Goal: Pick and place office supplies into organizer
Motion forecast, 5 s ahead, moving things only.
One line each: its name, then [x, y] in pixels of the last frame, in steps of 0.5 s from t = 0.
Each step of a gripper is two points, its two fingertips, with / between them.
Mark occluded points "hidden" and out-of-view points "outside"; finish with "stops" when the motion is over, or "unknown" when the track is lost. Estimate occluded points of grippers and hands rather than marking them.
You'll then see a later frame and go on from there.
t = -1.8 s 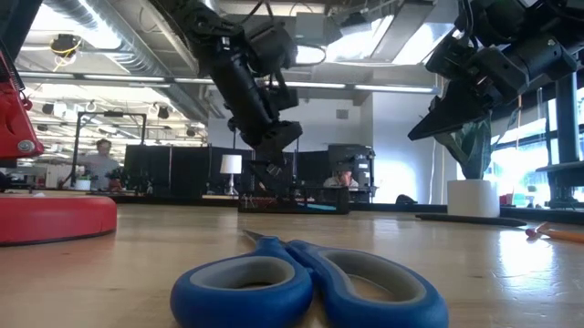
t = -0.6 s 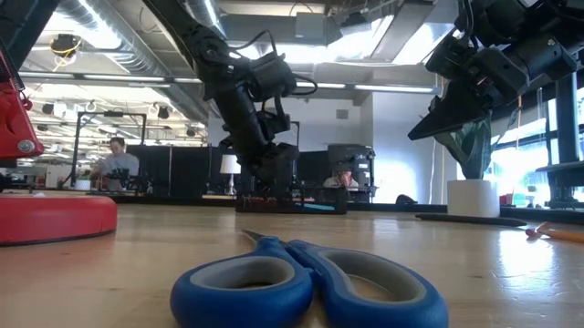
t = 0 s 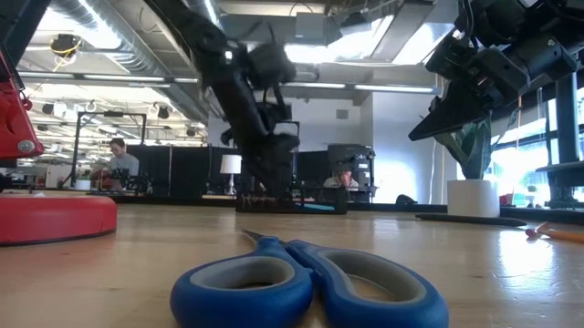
black pen: hidden hidden hidden hidden hidden [130, 212] [155, 210] [182, 206] [208, 201] [282, 127] [258, 122]
robot's left gripper: [272, 176]/[277, 178] [240, 165]/[247, 165] [130, 170]/[141, 173] [73, 183]/[89, 191] [54, 217]/[68, 223] [83, 221]/[85, 224] [151, 211]/[152, 212] [176, 210]/[176, 210] [229, 197]/[229, 197] [265, 139]/[266, 140] [245, 124]/[245, 126]

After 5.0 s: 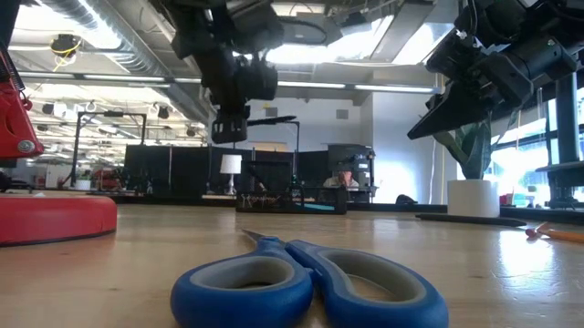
black pen: [258, 122] [255, 132] [256, 143] [254, 149] [254, 150] [256, 156] [260, 171] [263, 181] stops
robot's left gripper: [245, 124]/[245, 126] [243, 123]/[243, 125] [245, 133]/[244, 134] [246, 138]/[245, 139] [247, 140]/[246, 141] [250, 143]/[248, 144] [251, 159]/[249, 160] [258, 158]/[254, 161] [257, 151]/[252, 156] [266, 112]/[264, 118] [286, 101]/[291, 104]
robot's right gripper: [414, 133]/[410, 136] [412, 135]/[409, 137] [413, 137]/[409, 138] [413, 137]/[410, 139] [411, 138]/[408, 140] [411, 139]/[408, 140] [411, 139]/[408, 140] [411, 139]/[409, 141] [412, 141]/[410, 142] [414, 143]/[411, 145] [419, 149]/[416, 150]

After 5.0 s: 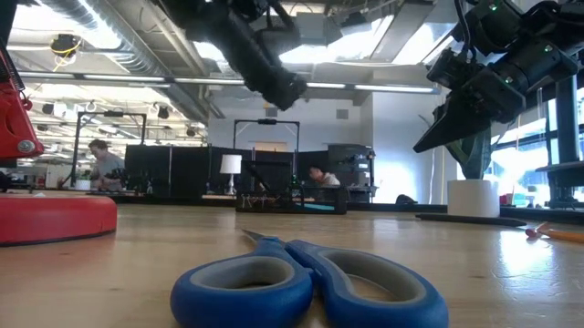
robot's left gripper: [286, 101]/[291, 104] [291, 121]/[297, 120] [251, 124]/[257, 123] [198, 126]/[203, 123] [176, 80]/[181, 77] [170, 39]/[172, 35] [179, 24]/[177, 21] [169, 35]/[168, 33] [171, 71]/[170, 69] [164, 95]/[162, 92] [166, 97]/[164, 94]
robot's right gripper: [419, 149]/[416, 150] [430, 161]/[427, 162] [437, 167]/[435, 169] [434, 164]/[432, 166] [426, 161]/[425, 163] [415, 152]/[415, 154] [406, 143]/[407, 146] [407, 144]/[408, 147] [404, 141]/[406, 144] [407, 146]/[409, 148] [407, 145]/[409, 148]

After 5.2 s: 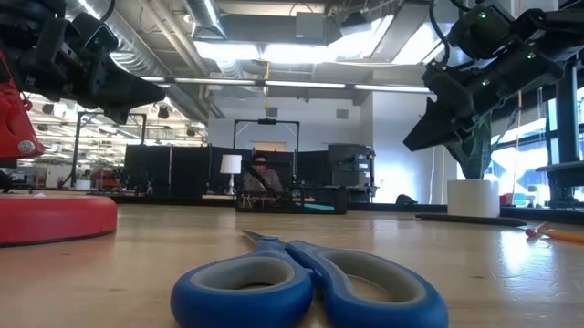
black pen: [471, 220] [471, 220] [471, 220] [471, 220] [471, 220] [471, 220] [471, 220] [431, 196] [336, 123] [299, 101] [280, 93]
robot's left gripper: [166, 97]/[164, 94] [166, 95]/[164, 93] [168, 84]/[166, 83] [168, 84]/[166, 83] [168, 84]/[166, 83] [168, 84]/[167, 83] [168, 84]/[167, 83] [168, 84]/[167, 83] [174, 69]/[172, 66] [177, 84]/[175, 74] [198, 79]/[197, 70]
robot's right gripper: [406, 145]/[410, 149] [410, 148]/[420, 157] [420, 190]/[430, 192] [423, 212]/[433, 210] [433, 231]/[442, 229] [433, 230]/[438, 229] [433, 230]/[435, 229] [403, 200]/[405, 201] [303, 90]/[303, 94] [289, 56]/[288, 60] [275, 54]/[275, 58]

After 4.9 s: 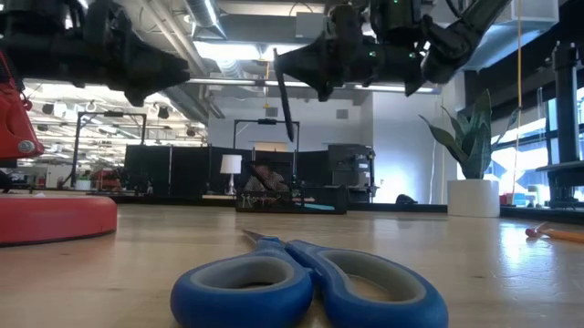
black pen: [284, 95] [266, 88] [259, 86] [259, 86] [259, 87] [259, 87] [259, 88] [256, 99] [254, 108] [273, 130] [270, 158]
robot's left gripper: [191, 76]/[189, 65] [240, 80]/[241, 73] [260, 76]/[263, 68] [261, 74]/[264, 69] [263, 71]/[264, 69] [263, 71]/[264, 69] [263, 71]/[263, 70] [259, 85]/[260, 84] [254, 95]/[255, 93] [277, 119]/[279, 118] [272, 150]/[274, 150]
robot's right gripper: [276, 58]/[277, 62] [259, 44]/[259, 48] [254, 43]/[254, 46] [254, 44]/[254, 47] [254, 43]/[254, 47] [253, 50]/[254, 59] [259, 65]/[260, 79] [282, 106]/[283, 118] [279, 99]/[280, 111] [282, 105]/[283, 118] [284, 110]/[285, 123]

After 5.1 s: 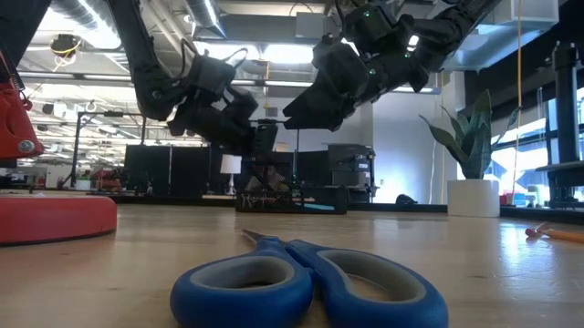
black pen: [268, 164] [266, 170] [267, 177] [271, 183] stops
robot's left gripper: [271, 154]/[273, 154] [269, 157]/[273, 158] [269, 153]/[275, 153] [266, 128]/[271, 128] [275, 123]/[279, 121] [269, 129]/[273, 128] stops
robot's right gripper: [284, 110]/[285, 123] [284, 110]/[285, 123] [289, 119]/[290, 131] [323, 124]/[327, 142] [427, 129]/[418, 142] [456, 122]/[438, 137] [513, 188]/[481, 185] [552, 231]/[517, 224] [541, 242]/[508, 233] [541, 244]/[507, 235] [541, 244]/[525, 241]

